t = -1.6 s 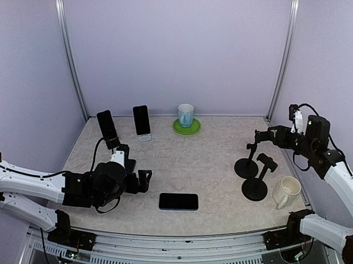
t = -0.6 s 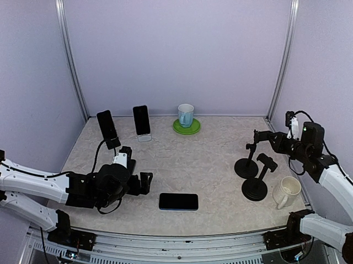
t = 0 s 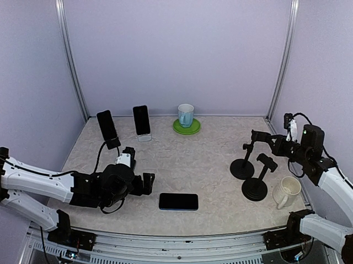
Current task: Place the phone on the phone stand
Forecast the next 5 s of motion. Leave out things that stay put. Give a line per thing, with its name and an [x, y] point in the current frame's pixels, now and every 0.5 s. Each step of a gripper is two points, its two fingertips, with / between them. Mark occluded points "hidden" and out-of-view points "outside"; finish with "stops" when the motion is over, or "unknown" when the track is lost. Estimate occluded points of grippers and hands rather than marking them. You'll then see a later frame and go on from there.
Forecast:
black round-base phone stand: [247, 156] [231, 154] [215, 152] [200, 149] [197, 150] stops
robot's left gripper: [131, 173]/[154, 176] [131, 172]/[154, 173] [124, 171]/[147, 170] [118, 173]/[141, 170] [118, 174]/[141, 172] [118, 174]/[141, 172] [115, 175]/[138, 171] [106, 169]/[127, 165] [108, 173]/[129, 172] [112, 173]/[133, 174] [113, 173]/[133, 174]
robot's right gripper: [268, 137]/[269, 137] [262, 128]/[263, 128] [224, 129]/[225, 129] [204, 127]/[205, 127] [208, 127]/[209, 127] [211, 129]/[213, 129] [198, 126]/[215, 123] [209, 121]/[233, 116] [215, 134]/[236, 127] [216, 142]/[236, 134] [215, 145]/[236, 137]

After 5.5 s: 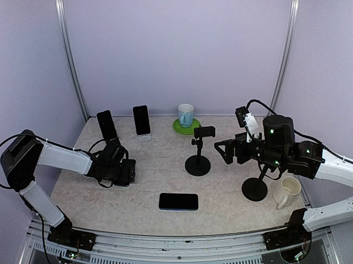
black smartphone: [125, 172] [126, 172] [129, 172] [132, 174] [137, 176] [141, 173] [147, 169] [157, 167] [165, 166] [172, 164] [181, 164]
robot's left gripper: [115, 173]/[134, 175] [115, 173]/[133, 175] [121, 173]/[137, 174] [125, 174]/[140, 176] [130, 177]/[145, 180] [132, 172]/[147, 176] [137, 171]/[153, 176] [147, 171]/[164, 178] [154, 169]/[172, 178] [160, 167]/[180, 176] [168, 168]/[189, 179]
robot's right gripper: [215, 145]/[236, 137] [215, 145]/[236, 137] [217, 146]/[237, 138] [219, 146]/[239, 138] [215, 150]/[234, 141] [211, 154]/[227, 145] [206, 157]/[221, 149] [195, 162]/[209, 154] [190, 159]/[204, 153] [183, 159]/[196, 156] [179, 158]/[191, 156]

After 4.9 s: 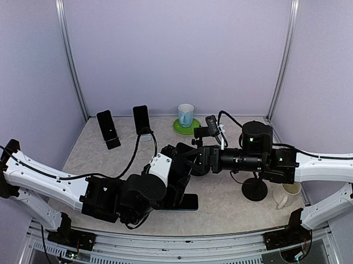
black smartphone: [180, 164] [185, 166] [188, 166] [189, 166] [190, 167] [195, 166] [214, 151] [233, 138] [241, 138] [244, 138] [244, 140]
robot's left gripper: [167, 167]/[188, 178] [172, 169]/[193, 179] [176, 168]/[198, 178] [177, 168]/[199, 177] [177, 169]/[199, 178] [173, 167]/[203, 179] [163, 165]/[194, 175] [156, 149]/[184, 154] [170, 137]/[195, 142] [179, 136]/[198, 140] [185, 133]/[201, 137]
robot's right gripper: [180, 158]/[192, 155] [179, 155]/[189, 154] [177, 156]/[185, 156] [178, 156]/[183, 156] [182, 158]/[183, 158] [185, 160]/[186, 159] [213, 135]/[215, 135] [231, 124]/[232, 124] [239, 123]/[241, 123] [243, 123]/[244, 123] [243, 125]/[244, 125]

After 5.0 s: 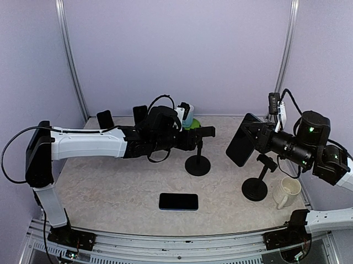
black round-base phone stand: [199, 152] [198, 152] [198, 154] [200, 158] [202, 163] [204, 165] stops
black smartphone: [244, 140] [242, 141] [238, 144] [226, 146] [213, 146] [206, 146] [205, 144] [203, 146] [201, 147] stops
robot's left gripper: [186, 134]/[200, 137] [189, 133]/[197, 135] [191, 137]/[195, 138] [190, 138]/[193, 139] [194, 145]/[196, 146] [194, 141]/[199, 144] stops
robot's right gripper: [243, 125]/[244, 125] [243, 125]/[244, 125] [234, 131]/[235, 130] [225, 132]/[226, 131] [207, 135]/[208, 134] [197, 132]/[197, 130] [196, 134]/[195, 133] [199, 139]/[198, 137] [196, 139]/[195, 137] stops

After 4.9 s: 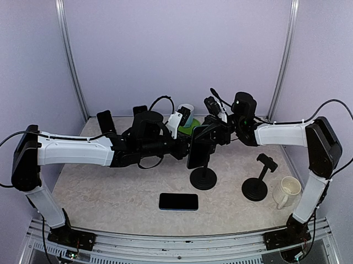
black smartphone: [199, 147] [203, 146] [202, 144] [200, 141] [205, 132] [212, 121] [209, 124] [205, 129] [198, 139] [197, 146] [199, 149]
robot's left gripper: [194, 140]/[199, 143] [194, 140]/[199, 142] [194, 139]/[200, 143] [182, 135]/[195, 140] [187, 140]/[198, 145] [194, 144]/[202, 148] stops
robot's right gripper: [195, 140]/[194, 139] [200, 139]/[198, 138] [202, 139]/[200, 139] [194, 135]/[192, 134] [212, 110]/[210, 108] [210, 109]/[208, 108] [206, 113]/[205, 111] [201, 120]/[200, 119] [191, 133]/[190, 132] [189, 141]/[188, 140] [192, 139]/[190, 139]

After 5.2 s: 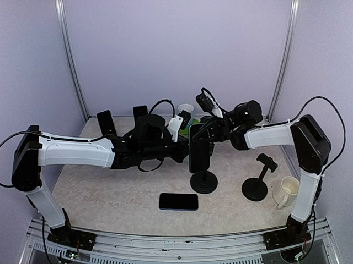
black smartphone: [200, 148] [196, 141] [195, 152] [196, 152] [197, 152] [197, 151] [196, 151] [197, 150] [198, 149] stops
robot's left gripper: [195, 144]/[197, 145] [195, 145]/[197, 145] [195, 145]/[197, 146] [196, 146]/[198, 147] [196, 146]/[197, 147] [194, 147]/[196, 148] [192, 146]/[193, 147] [191, 146]/[193, 147] [190, 145]/[192, 146] [188, 143]/[190, 144] [186, 142]/[188, 143]
robot's right gripper: [193, 138]/[192, 138] [190, 133]/[188, 132] [191, 146]/[189, 145] [193, 147]/[192, 146] [193, 149]/[192, 147] [194, 149]/[193, 147] [192, 145]/[192, 143] [194, 144]/[193, 143] [193, 142]/[193, 141] [193, 139]/[193, 138] [194, 137]/[194, 136]

